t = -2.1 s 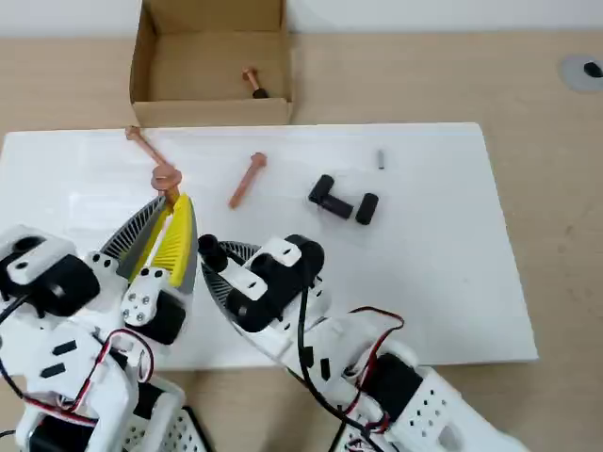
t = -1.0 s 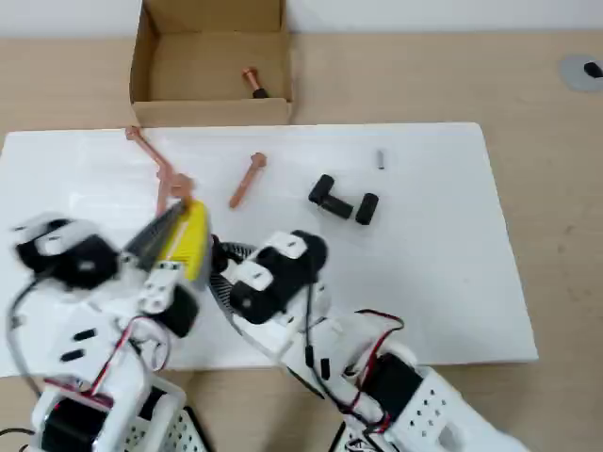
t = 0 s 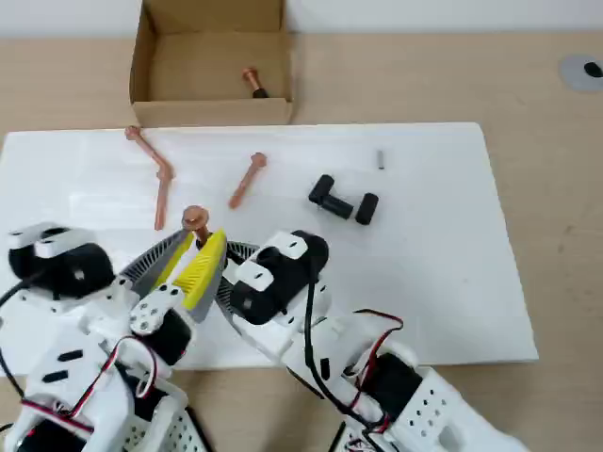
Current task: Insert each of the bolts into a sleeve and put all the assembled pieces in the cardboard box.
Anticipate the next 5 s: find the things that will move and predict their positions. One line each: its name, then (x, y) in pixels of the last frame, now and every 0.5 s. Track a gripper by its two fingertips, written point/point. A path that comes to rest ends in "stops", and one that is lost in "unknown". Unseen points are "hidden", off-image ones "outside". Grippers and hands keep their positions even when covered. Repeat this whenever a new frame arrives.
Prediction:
copper bolt: (202, 233) (223, 222) hidden hidden hidden hidden hidden hidden hidden hidden hidden
black sleeve: (216, 251) (230, 237) hidden hidden hidden hidden hidden hidden hidden hidden hidden
left gripper: (188, 229)/(221, 229) (137, 218)/(185, 213) (86, 193)/(132, 177) (79, 190)/(124, 173) (82, 194)/(126, 178) (87, 194)/(130, 179) (92, 173)/(128, 156) (99, 154)/(128, 129) (124, 163)/(147, 139) (135, 163)/(152, 144) (137, 159)/(149, 148)
right gripper: (208, 261)/(224, 244) (218, 241)/(237, 223) (226, 153)/(245, 142) (242, 101)/(261, 93) (252, 85)/(271, 79) (247, 94)/(272, 86) (243, 91)/(278, 78) (245, 93)/(281, 80) stops

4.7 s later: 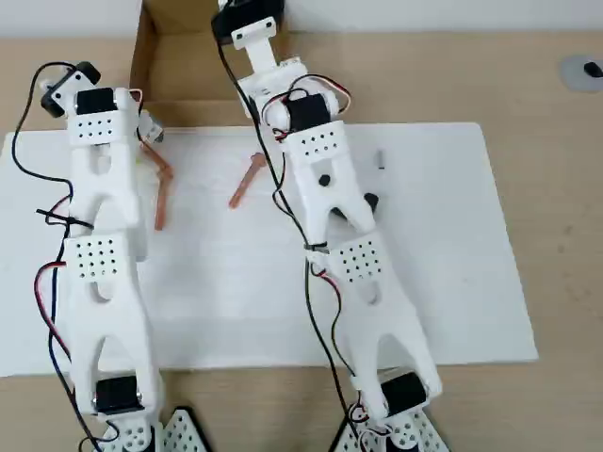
copper bolt: (148, 149) (144, 156) (132, 139) (119, 132) (106, 162) (102, 169) (102, 172) (102, 173) stops
copper bolt: (163, 197) (161, 203) (173, 204) stops
black sleeve: (321, 188) (321, 188) (321, 188) (321, 188) (321, 188) (321, 188) (320, 189) (315, 190) (308, 191) stops
left gripper: (136, 161)/(152, 145) (138, 158)/(148, 151) (128, 143)/(139, 136) (114, 136)/(125, 129) (100, 168)/(116, 163) (95, 179)/(114, 174) (94, 182)/(113, 177) stops
right gripper: (246, 96)/(282, 83) (247, 98)/(283, 85) (247, 98)/(283, 85) (266, 105)/(301, 94) (318, 140)/(356, 134) (316, 183)/(353, 174) (311, 190)/(345, 181) (305, 192)/(337, 183) (298, 194)/(330, 184) (292, 195)/(323, 185) (294, 195)/(318, 186)

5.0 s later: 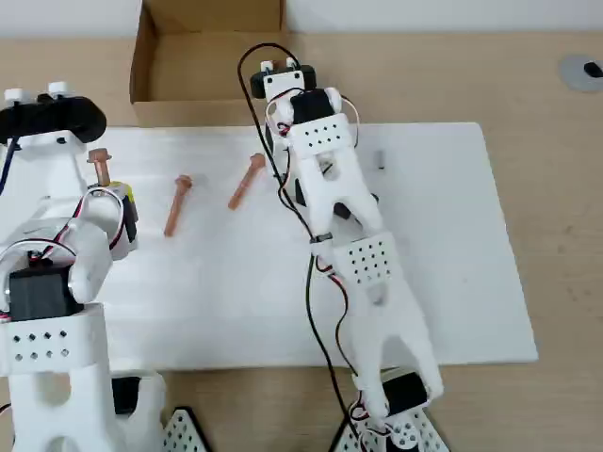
copper bolt: (104, 177) (105, 181) (105, 181) (106, 186) (106, 190) (107, 195) (109, 202) (109, 206) (102, 207) (91, 222) (78, 231)
black sleeve: (305, 192) (304, 198) (301, 199) (300, 208) (299, 217) (298, 226) (292, 237) hidden hidden hidden (295, 252)
left gripper: (96, 186)/(115, 182) (97, 190)/(116, 186) (97, 190)/(116, 186) (98, 195)/(117, 191) (99, 200)/(118, 195) (100, 204)/(119, 200) (101, 210)/(119, 206) (101, 215)/(119, 211) (95, 218)/(113, 214) (83, 232)/(100, 225) (72, 238)/(88, 231)
right gripper: (294, 195)/(318, 186) (293, 203)/(315, 192) (291, 204)/(312, 192) (290, 213)/(310, 201) (288, 222)/(308, 210) (286, 231)/(306, 218) (284, 237)/(302, 228) (276, 257)/(294, 247) (274, 266)/(292, 255) (275, 262)/(292, 251) (282, 259)/(300, 247)

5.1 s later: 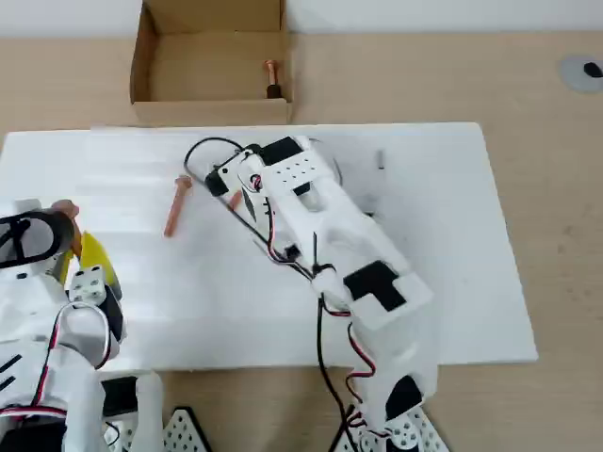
copper bolt: (75, 233) (67, 230) (51, 231) (37, 223) (69, 202) (119, 203) (142, 216) (158, 221) (165, 217) (172, 213) (178, 218)
black sleeve: (295, 252) (293, 244) (291, 238) hidden hidden (206, 222) (193, 226) stops
left gripper: (70, 239)/(86, 232) (61, 236)/(77, 229) (43, 233)/(60, 225) (28, 220)/(46, 212) (61, 203)/(81, 194) (110, 204)/(133, 197) (132, 217)/(157, 211) (147, 221)/(171, 216) (154, 215)/(177, 212) (162, 210)/(184, 208) (168, 216)/(190, 215)
right gripper: (285, 258)/(302, 246) (282, 250)/(300, 238) (288, 238)/(306, 226) (284, 232)/(302, 219) (241, 234)/(257, 219) (199, 232)/(215, 215) (186, 237)/(202, 216) stops

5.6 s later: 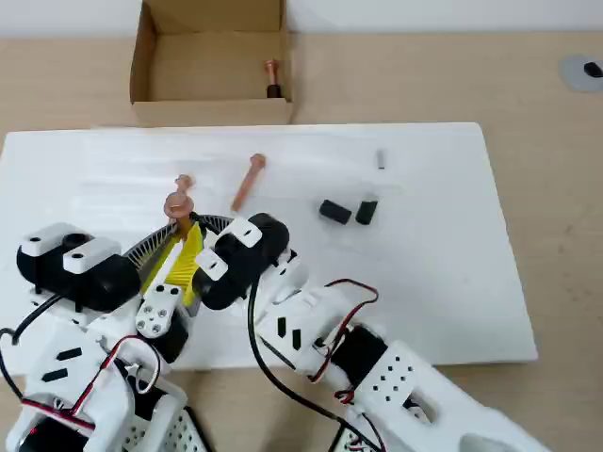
copper bolt: (186, 223) (147, 208) (121, 197) (139, 202) (158, 206) (165, 206) (168, 206) (170, 211) (174, 219) (178, 225) (182, 231)
black sleeve: (194, 227) (193, 230) (192, 233) (191, 237) (190, 241) (191, 243) (193, 244) (195, 242) stops
left gripper: (176, 223)/(197, 223) (139, 209)/(160, 204) (112, 197)/(134, 189) (130, 201)/(152, 194) (148, 204)/(171, 199) (155, 203)/(177, 199) (159, 204)/(180, 201) (161, 210)/(183, 206) (164, 217)/(187, 212) (168, 223)/(192, 218) (172, 230)/(196, 225)
right gripper: (187, 237)/(203, 218) (184, 242)/(203, 220) (183, 246)/(202, 223) (183, 250)/(200, 226) (183, 254)/(198, 230) (184, 255)/(199, 232) (186, 256)/(201, 232) (189, 255)/(203, 230) stops

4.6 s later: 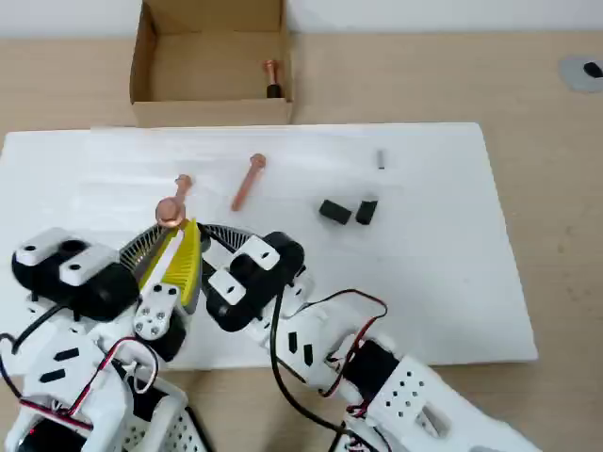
copper bolt: (179, 226) (183, 232) (194, 236) hidden hidden hidden hidden hidden (236, 91) stops
black sleeve: (198, 238) (196, 239) (196, 241) hidden hidden hidden hidden hidden (248, 99) stops
left gripper: (169, 224)/(193, 219) (173, 232)/(197, 227) (187, 253)/(212, 260) (140, 247)/(165, 249) (93, 241)/(119, 238) (49, 235)/(76, 228) (51, 235)/(82, 227) (46, 235)/(79, 224) (63, 220)/(99, 209) (109, 197)/(147, 186) (123, 197)/(157, 169)
right gripper: (191, 250)/(205, 227) (189, 251)/(204, 228) (187, 250)/(206, 225) (210, 192)/(229, 174) (233, 134)/(253, 122) (257, 82)/(276, 76) (252, 94)/(275, 84) (250, 99)/(279, 84) (282, 107)/(315, 91) (348, 124)/(383, 115) (407, 122)/(445, 121)

